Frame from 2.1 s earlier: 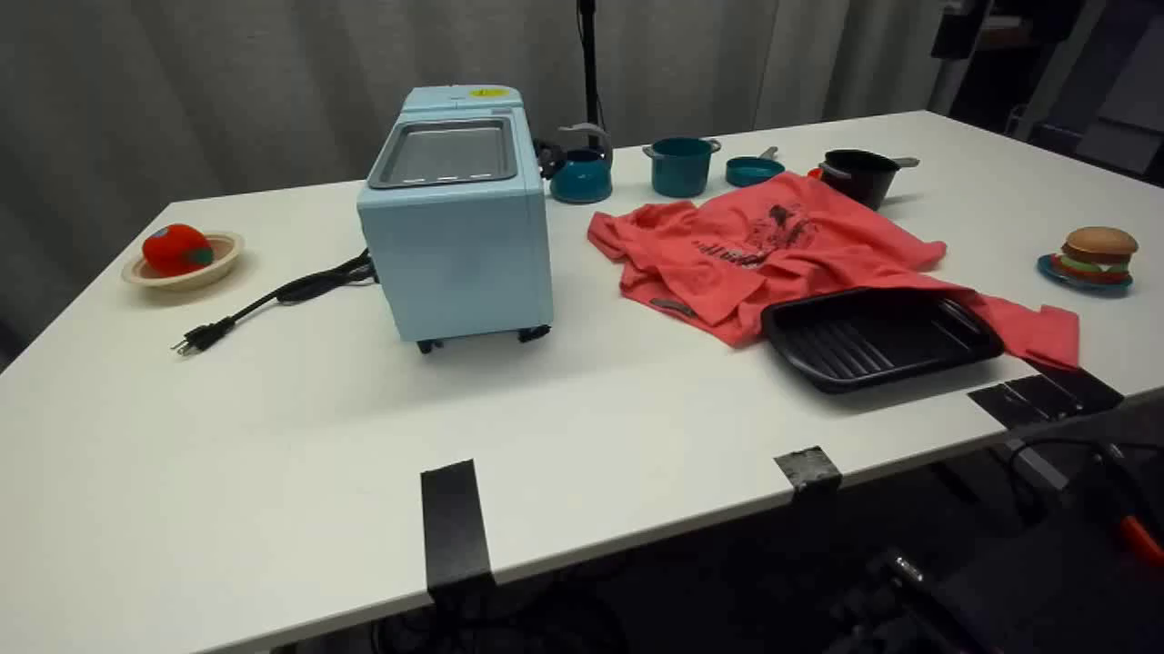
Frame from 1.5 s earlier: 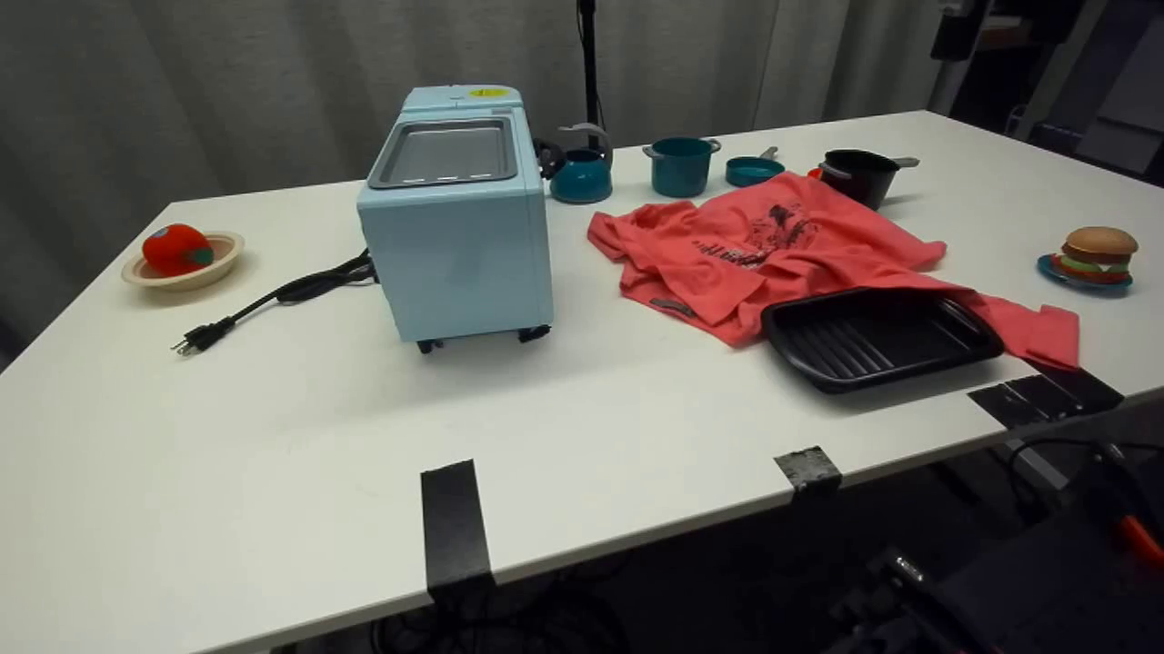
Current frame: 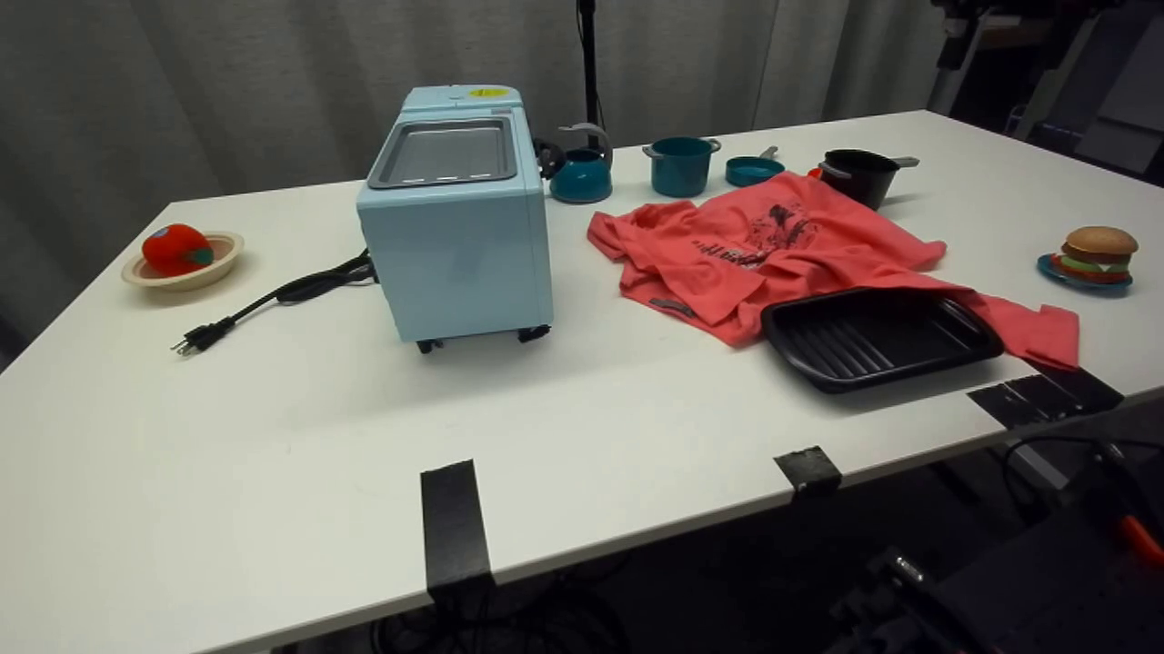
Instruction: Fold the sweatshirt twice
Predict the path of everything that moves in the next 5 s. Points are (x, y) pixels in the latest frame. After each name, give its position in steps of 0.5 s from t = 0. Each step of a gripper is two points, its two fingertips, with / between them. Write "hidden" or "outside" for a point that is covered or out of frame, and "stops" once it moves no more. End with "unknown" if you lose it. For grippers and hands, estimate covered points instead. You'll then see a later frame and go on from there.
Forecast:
red sweatshirt: (800, 263) (800, 263) (800, 263) (800, 263) (800, 263) (800, 263) (799, 262) (793, 258) (782, 251) (769, 243) (758, 239)
gripper: (1042, 66)/(952, 67) (1010, 159)/(928, 161) (1002, 168)/(921, 168) (1034, 202)/(950, 201) (1045, 273)/(961, 271) (1031, 305)/(951, 300) (1017, 306)/(979, 303) (976, 273)/(974, 273) (904, 164)/(901, 163) (823, 56)/(821, 54) (777, 12)/outside

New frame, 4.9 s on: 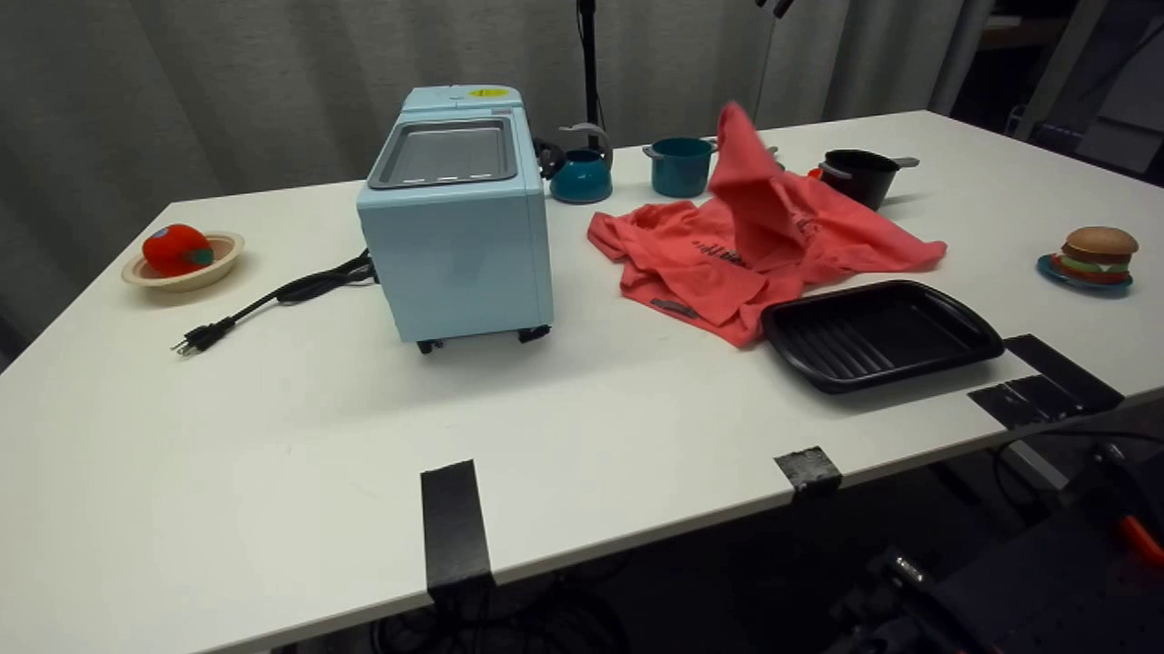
red sweatshirt: (758, 236) (757, 253) (757, 253) (757, 253) (757, 253) (757, 253) (757, 253) (757, 253) (750, 252) (739, 249) (725, 247)
gripper: (777, 13)/(761, 4) (825, 25)/outside (890, 119)/(831, 95) (895, 172)/(836, 151) (921, 182)/(858, 170) (920, 208)/(859, 200) (917, 234)/(857, 227) (927, 254)/(869, 247) (894, 239)/(870, 236) (838, 168)/(835, 167) (753, 131)/(750, 130)

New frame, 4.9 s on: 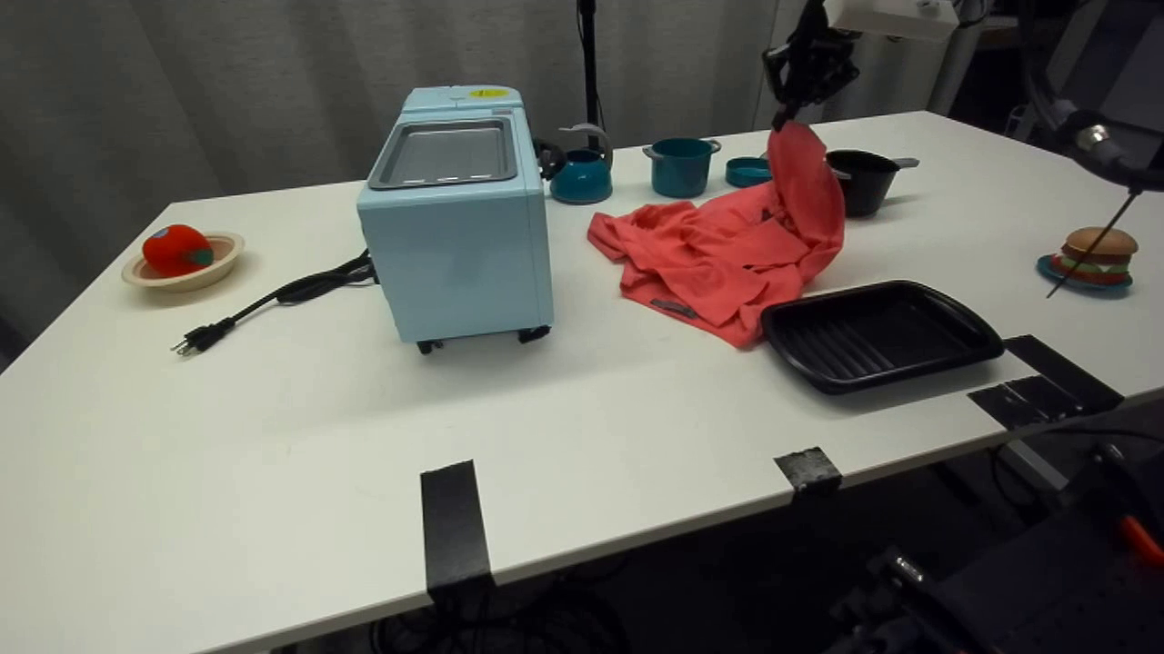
red sweatshirt: (729, 243) (712, 257) (706, 265) stops
gripper: (780, 127)/(777, 127) (690, 198)/(687, 198) (675, 253)/(661, 258) (714, 178)/(668, 185) (754, 95)/(698, 87) (754, 103)/(698, 95) (746, 132)/(695, 120) (717, 172)/(669, 157) (728, 186)/(680, 172) (717, 192)/(685, 182) (696, 183)/(692, 182)

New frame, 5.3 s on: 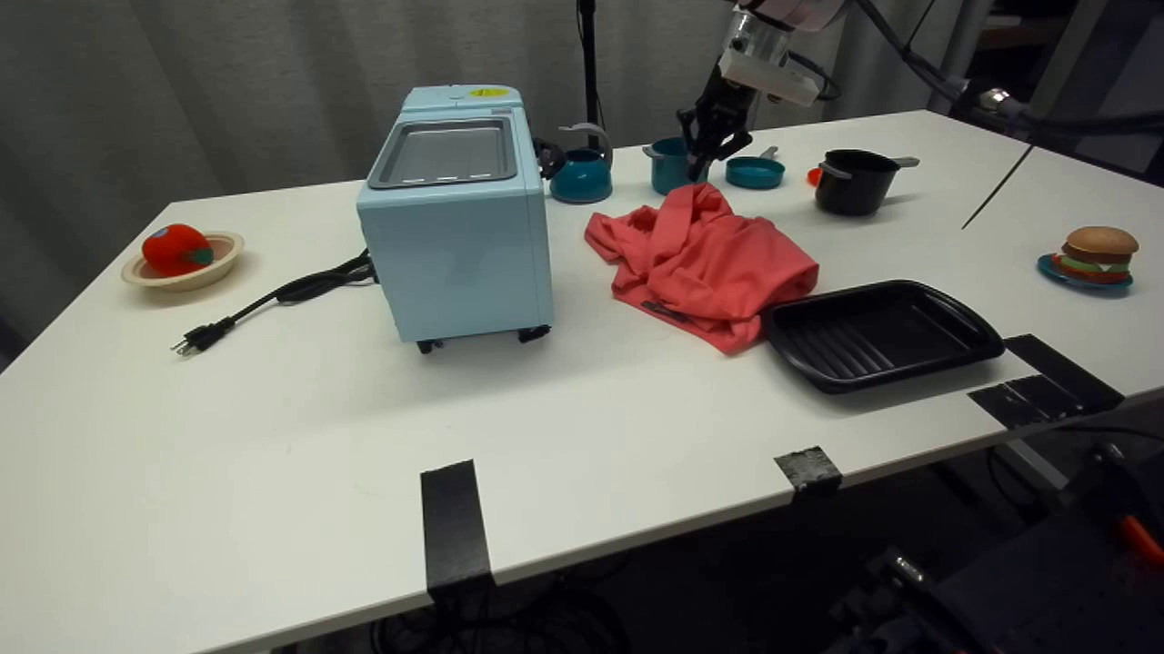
gripper: (691, 179)/(691, 179) (703, 178)/(690, 175) (717, 182)/(679, 173) (725, 186)/(687, 175) (723, 188)/(689, 178) (730, 188)/(687, 177) (746, 189)/(705, 183) (724, 236)/(693, 236) (704, 224)/(675, 228) (708, 213)/(680, 219) (696, 217)/(681, 225)

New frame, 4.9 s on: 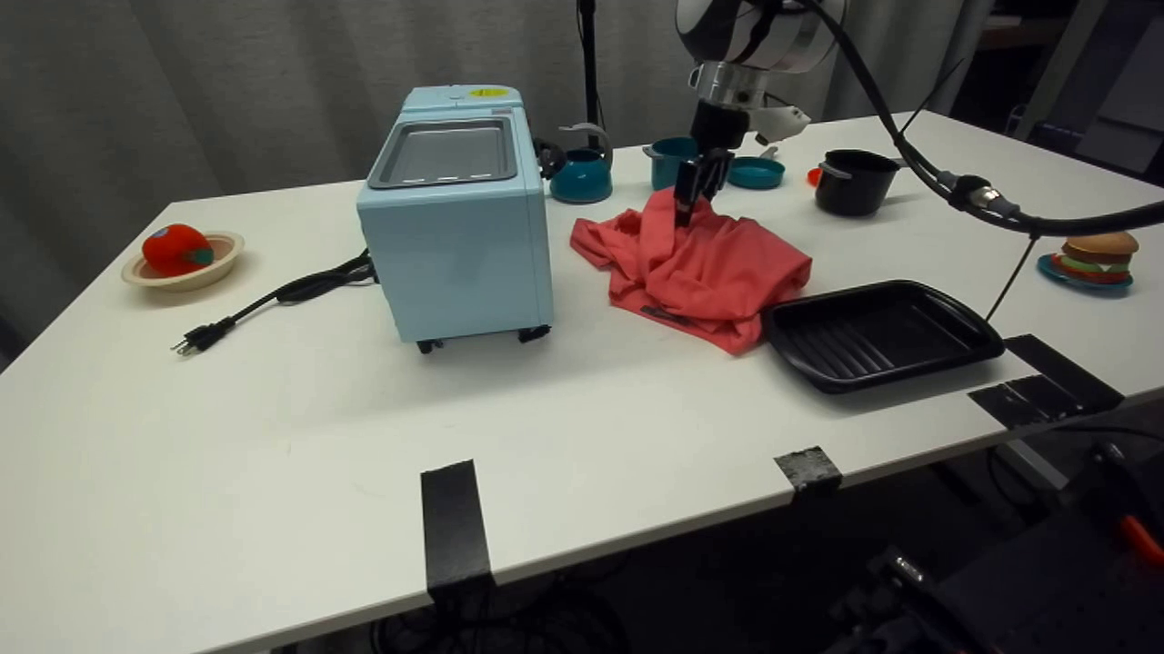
red sweatshirt: (698, 269) (698, 267) (697, 272) (681, 266) (668, 262) (669, 272) (669, 273) (669, 270) (668, 262) (684, 243) (711, 234)
gripper: (699, 216)/(681, 225) (680, 212)/(677, 214) (659, 227)/(658, 227) (614, 206)/(613, 206) (603, 168)/(597, 169) (638, 165)/(614, 167) (722, 200)/(694, 206) (730, 256)/(712, 270) (726, 256)/(715, 283) (754, 205)/(738, 238) (803, 186)/(777, 215)

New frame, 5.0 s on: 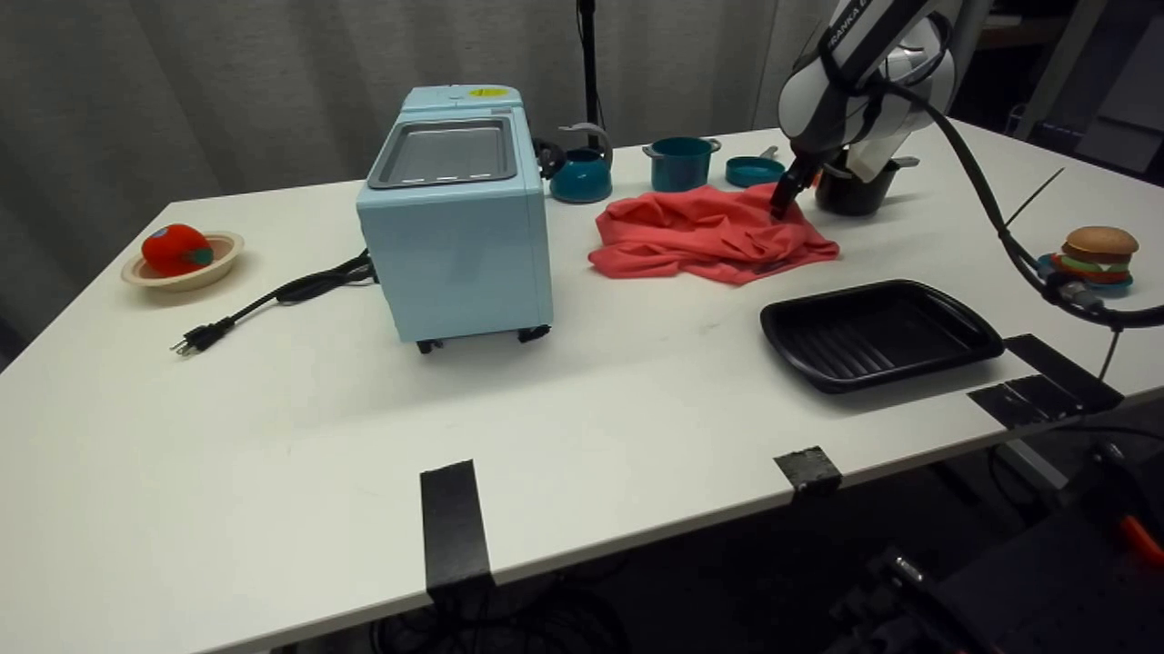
red sweatshirt: (711, 234) (713, 234) (713, 234) (714, 234) (705, 223) (678, 213) (651, 232) (627, 244) (620, 256) (625, 264) (626, 265)
gripper: (803, 186)/(777, 215) (786, 201)/(757, 223) (777, 207)/(755, 221) (773, 212)/(769, 214) (748, 180)/(746, 181) (688, 146)/(686, 147) (655, 198)/(654, 200) (607, 206)/(606, 207) (605, 242)/(604, 244) (638, 275)/(636, 286) (652, 234)/(645, 254)

